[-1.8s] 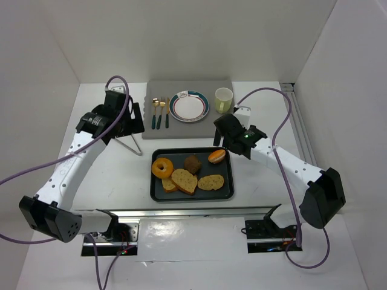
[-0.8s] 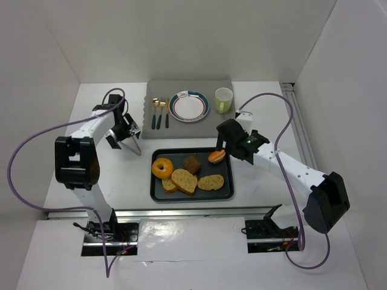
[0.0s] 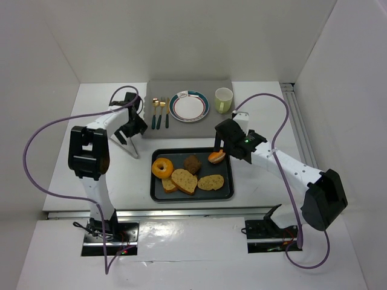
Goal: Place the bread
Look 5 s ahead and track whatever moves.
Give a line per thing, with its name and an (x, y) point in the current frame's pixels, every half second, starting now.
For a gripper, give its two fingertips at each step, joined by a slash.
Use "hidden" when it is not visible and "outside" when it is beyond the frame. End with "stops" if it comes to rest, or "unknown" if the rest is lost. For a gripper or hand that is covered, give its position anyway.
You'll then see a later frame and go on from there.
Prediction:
metal tongs: (125, 140) (125, 141) (122, 138) (134, 127) (157, 136) (175, 160) (178, 167) (180, 159) (174, 118) (174, 104) (171, 101)
brown chocolate croissant: (192, 164) (192, 164) (192, 164) (192, 164) (192, 164) (192, 164) (192, 164) (196, 156) (188, 112) (185, 99) (182, 100)
robot's left gripper: (126, 144)/(140, 134) (120, 156)/(134, 144) (119, 147)/(129, 138) (123, 126)/(125, 125) (158, 154)/(167, 155) (164, 164)/(177, 165) (169, 173)/(181, 171) (172, 169)/(180, 168) (164, 115)/(172, 113) (170, 113)/(177, 111) (163, 109)/(174, 106)
robot's right gripper: (220, 146)/(242, 149) (219, 147)/(241, 150) (220, 148)/(242, 150) (220, 147)/(241, 150) (224, 136)/(246, 140) (228, 134)/(250, 139) stops

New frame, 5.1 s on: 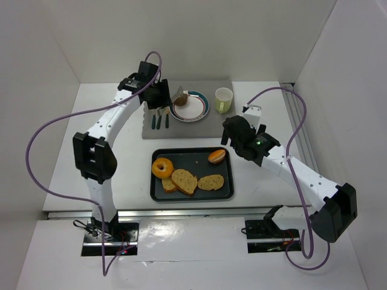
metal tongs: (171, 100) (197, 150) (206, 157) (204, 157) (184, 119) (184, 110) (188, 106) (171, 140) (162, 167) (159, 173) (158, 172)
small orange bun: (216, 156) (216, 156) (216, 156) (218, 154) (198, 110) (196, 104) (200, 107) stops
robot's left gripper: (162, 107)/(172, 105) (189, 151)/(199, 153) (195, 157)/(205, 162) (197, 163)/(200, 165) (182, 131)/(186, 132) (182, 111)/(190, 112) (180, 112)/(191, 113) (162, 138)/(174, 140) (152, 170)/(165, 174) (147, 178)/(160, 180) (152, 182)/(159, 183)
robot's right gripper: (229, 136)/(251, 141) (232, 137)/(255, 142) (237, 135)/(259, 142) (237, 135)/(259, 142) (237, 135)/(259, 142) (236, 136)/(258, 143) (235, 137)/(257, 144) (234, 138)/(256, 144) (229, 139)/(251, 145) (227, 139)/(248, 144) (225, 139)/(247, 143)

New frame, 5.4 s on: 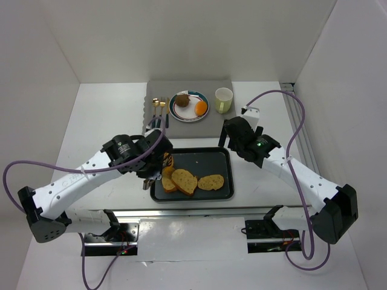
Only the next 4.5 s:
metal tongs: (157, 171) (169, 133) (184, 113) (188, 114) (189, 121) (188, 117) (161, 115) (123, 119) (120, 129) (123, 134)
orange bagel: (163, 162) (172, 123) hidden hidden hidden hidden hidden (183, 109) stops
robot's left gripper: (153, 176)/(160, 176) (165, 141)/(171, 142) (182, 119)/(188, 119) (186, 123)/(192, 123) (183, 130)/(191, 130) (181, 128)/(192, 128) (171, 117)/(180, 116) (117, 136)/(126, 132) (110, 140)/(126, 132) (115, 114)/(135, 107)

